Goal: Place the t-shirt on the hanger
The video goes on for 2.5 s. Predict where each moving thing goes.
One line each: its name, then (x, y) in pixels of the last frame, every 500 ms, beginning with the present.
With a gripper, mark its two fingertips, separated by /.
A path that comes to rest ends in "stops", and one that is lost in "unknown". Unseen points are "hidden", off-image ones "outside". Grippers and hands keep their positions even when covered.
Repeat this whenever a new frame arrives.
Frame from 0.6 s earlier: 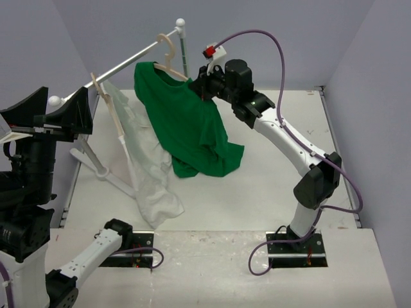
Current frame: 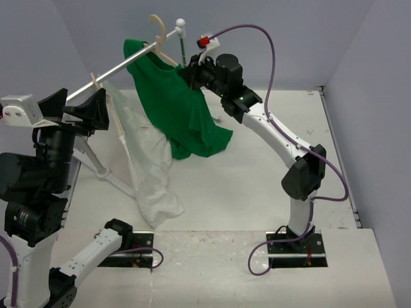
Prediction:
green t-shirt: (177, 105) (175, 114) stops
beige hanger: (159, 50) (159, 71) stops
robot's left gripper: (67, 87)/(103, 87) (81, 89)/(115, 89) (89, 94)/(122, 93) (78, 143)/(108, 134) (103, 145)/(130, 141) (84, 159)/(112, 151)
robot's right gripper: (179, 72)/(180, 71) (178, 91)/(178, 90) (188, 97)/(209, 89) (307, 136)/(335, 137) (294, 159)/(321, 159) (300, 163)/(327, 166)

